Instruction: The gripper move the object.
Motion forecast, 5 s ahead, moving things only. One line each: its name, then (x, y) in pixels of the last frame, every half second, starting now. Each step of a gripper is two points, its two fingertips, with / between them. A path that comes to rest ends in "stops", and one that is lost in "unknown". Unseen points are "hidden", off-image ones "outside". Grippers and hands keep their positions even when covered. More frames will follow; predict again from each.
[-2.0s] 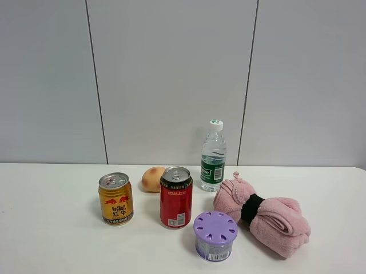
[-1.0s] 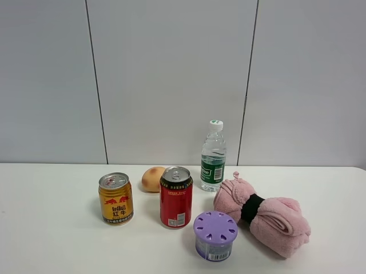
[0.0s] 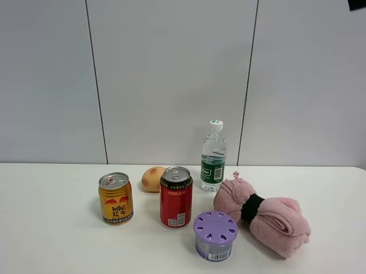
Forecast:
black robot gripper: (351, 10)/(365, 17) (229, 23)/(260, 21) (135, 61)/(185, 51) (106, 110)/(156, 102) (121, 150)/(168, 145) (133, 163)/(177, 159) (137, 170)/(178, 167) (135, 175)/(176, 171) (138, 176)/(178, 172) (141, 179)/(177, 175) (147, 179)/(171, 175)

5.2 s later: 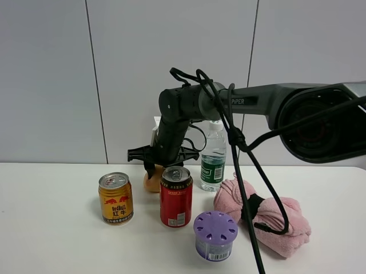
round orange bun: (157, 179) (156, 180) (154, 164) (156, 101) (194, 76) (240, 63) (286, 50) (315, 106) (287, 151) (268, 179) (266, 183)
black robot gripper: (149, 179)/(168, 175) (149, 180)/(166, 176) (148, 164)/(163, 158) (151, 100)/(168, 94) (188, 75)/(206, 68) (233, 63)/(253, 54) (278, 51)/(299, 40) (307, 107)/(326, 99) (280, 151)/(297, 146) (259, 178)/(279, 174) (254, 176)/(284, 172)

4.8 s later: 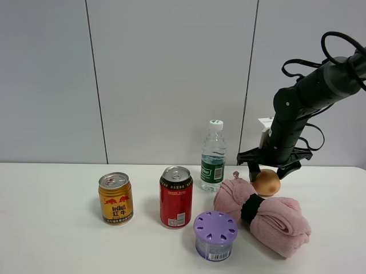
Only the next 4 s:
black robot gripper: (252, 182)/(279, 179) (260, 160)/(296, 155) (290, 58)/(333, 51) outside outside outside outside outside outside

